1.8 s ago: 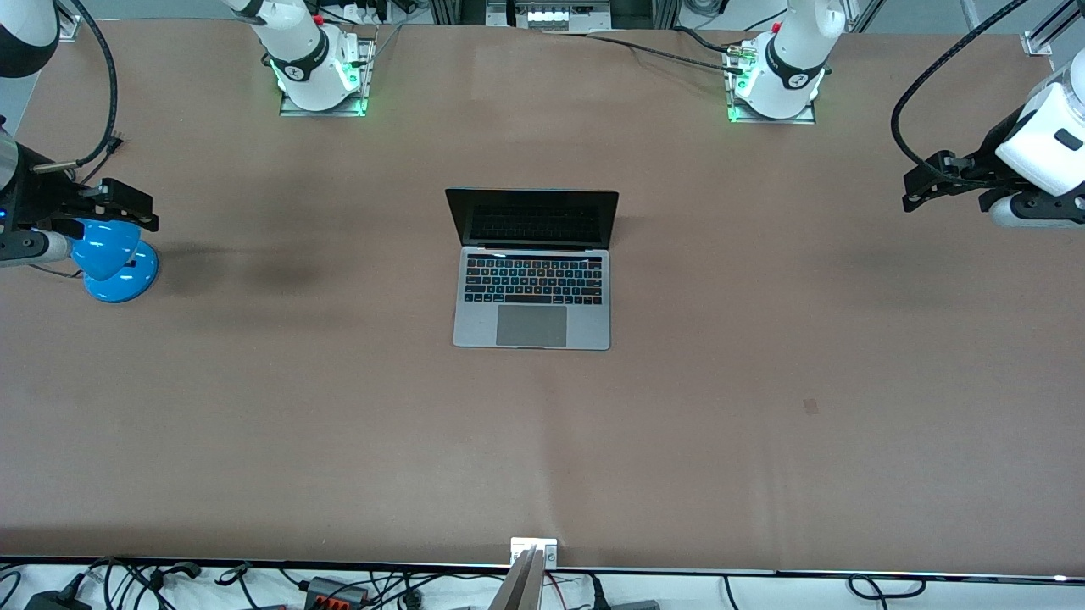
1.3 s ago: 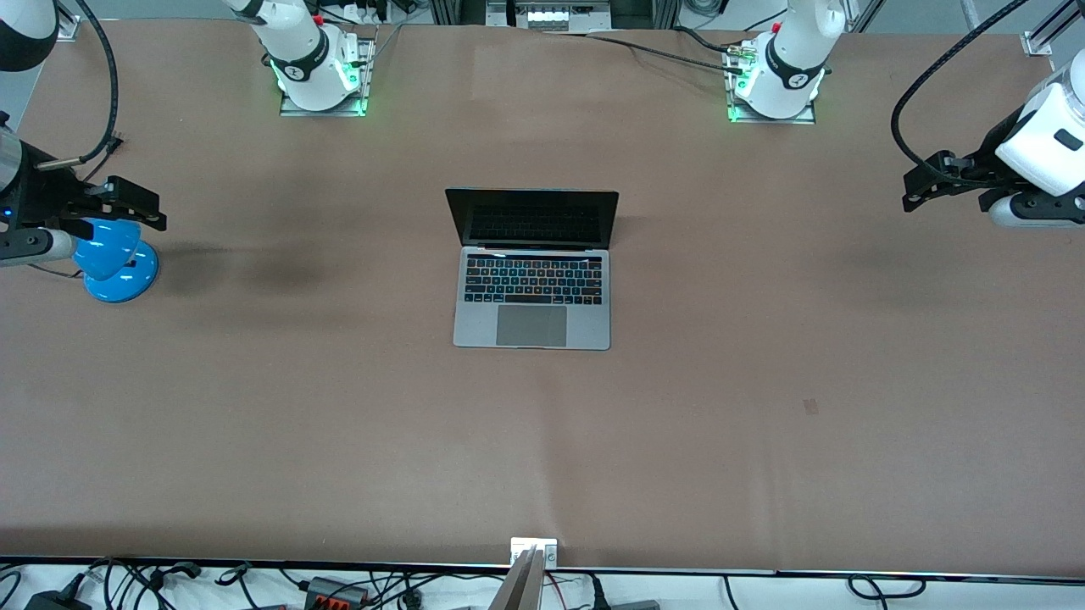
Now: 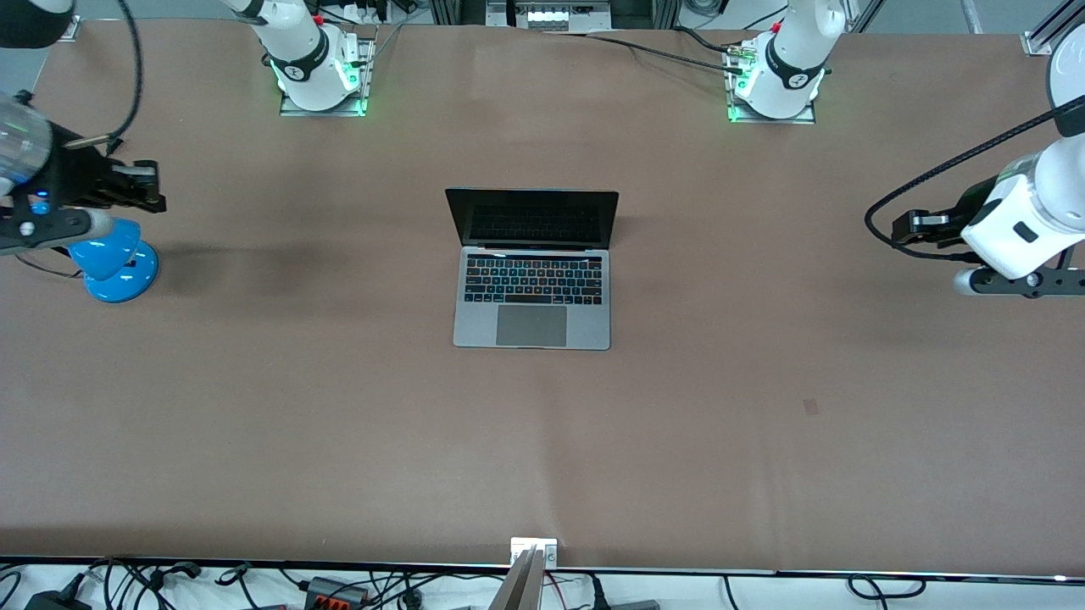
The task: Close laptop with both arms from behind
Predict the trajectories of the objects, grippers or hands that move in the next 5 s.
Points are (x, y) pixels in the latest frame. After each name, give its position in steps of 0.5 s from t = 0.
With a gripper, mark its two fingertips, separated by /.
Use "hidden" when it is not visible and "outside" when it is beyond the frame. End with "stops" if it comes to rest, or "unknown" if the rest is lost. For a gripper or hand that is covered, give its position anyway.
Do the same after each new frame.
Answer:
silver laptop: (532, 269) (532, 269) (532, 269) (532, 269) (532, 269) (532, 269) (532, 269) (532, 272) (532, 278) (532, 290) (532, 297)
robot's left gripper: (894, 242)/(939, 242) (894, 228)/(895, 228) (799, 214)/(799, 214) (702, 196)/(703, 196) (634, 168)/(635, 169) (626, 162)/(627, 162) (616, 175)/(617, 175) (607, 192)/(608, 192) (607, 209)/(608, 209) (598, 238)/(599, 238) (591, 262)/(592, 262)
robot's right gripper: (156, 206)/(164, 205) (239, 198)/(240, 198) (297, 189)/(298, 189) (358, 171)/(359, 170) (413, 181)/(413, 181) (441, 191)/(441, 191) (449, 185)/(450, 185) (457, 192)/(458, 192) (469, 209)/(469, 209) (468, 232)/(469, 232) (470, 249)/(470, 249)

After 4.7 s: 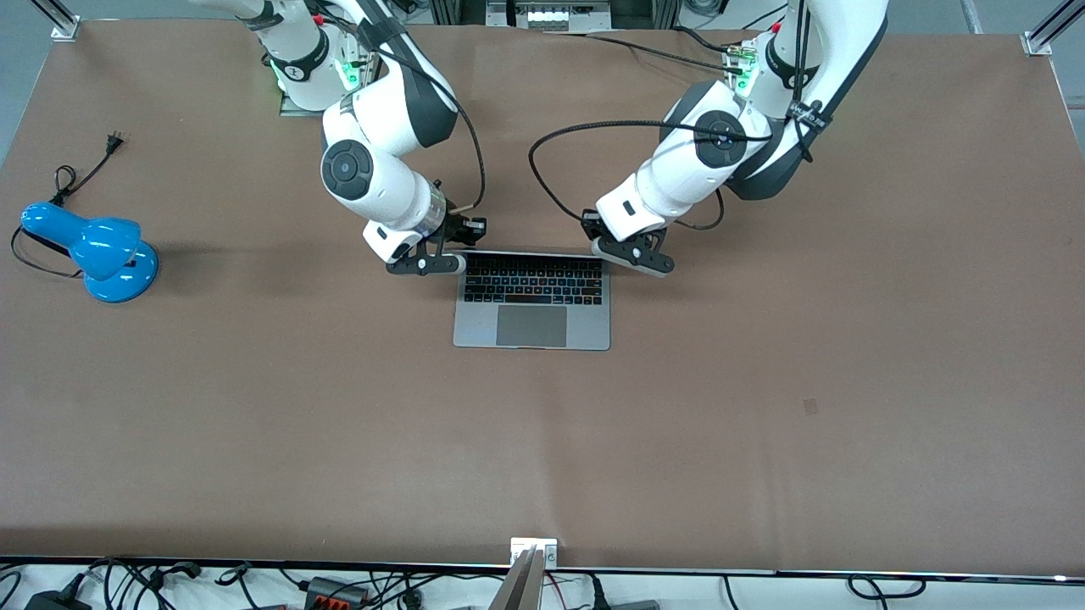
robot's left gripper: (594, 248)/(594, 248) (594, 284)/(595, 284) (589, 307)/(590, 307) (589, 324)/(589, 324) (585, 335)/(586, 335) (586, 337)/(587, 337) (607, 341)/(607, 341) (637, 307)/(638, 307) (696, 271)/(704, 273) (749, 227)/(800, 235) (850, 223)/(920, 233)
robot's right gripper: (470, 241)/(471, 241) (472, 259)/(472, 259) (471, 284)/(472, 284) (475, 298)/(475, 298) (475, 305)/(475, 305) (475, 305)/(475, 305) (470, 307)/(471, 307) (398, 286)/(401, 286) (305, 259)/(340, 261) (196, 236)/(261, 244) (138, 236)/(205, 243)

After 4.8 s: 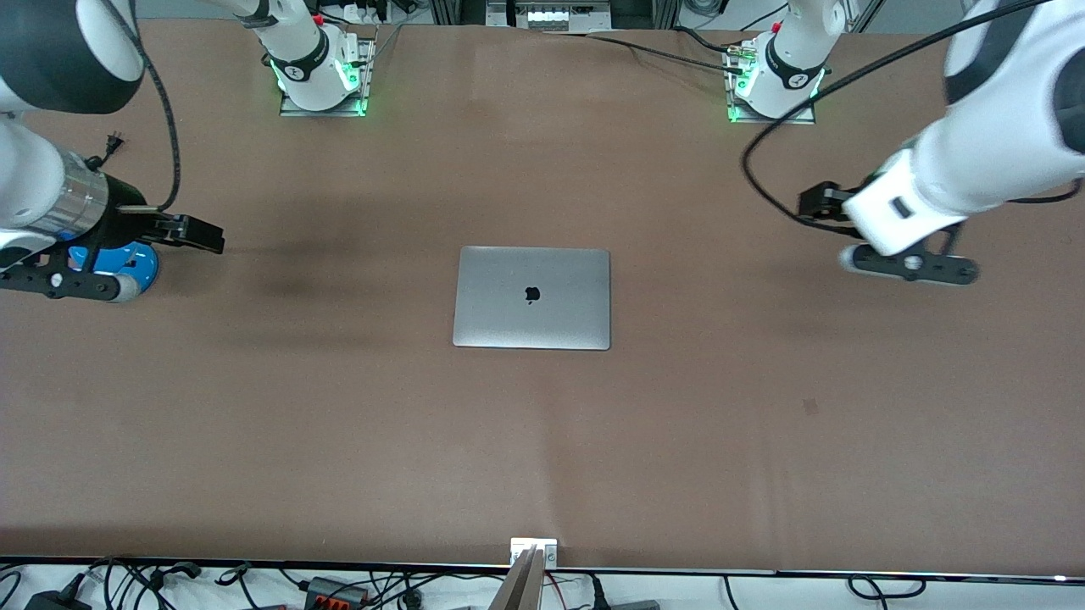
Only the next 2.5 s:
robot's left gripper: (810, 219)/(878, 229) (905, 219)/(975, 220) (925, 250)/(992, 246) (906, 220)/(974, 218) (908, 211)/(975, 209) (909, 211)/(977, 209)
robot's right gripper: (153, 238)/(218, 246) (97, 215)/(164, 224) (85, 207)/(150, 217) (88, 212)/(159, 222) stops

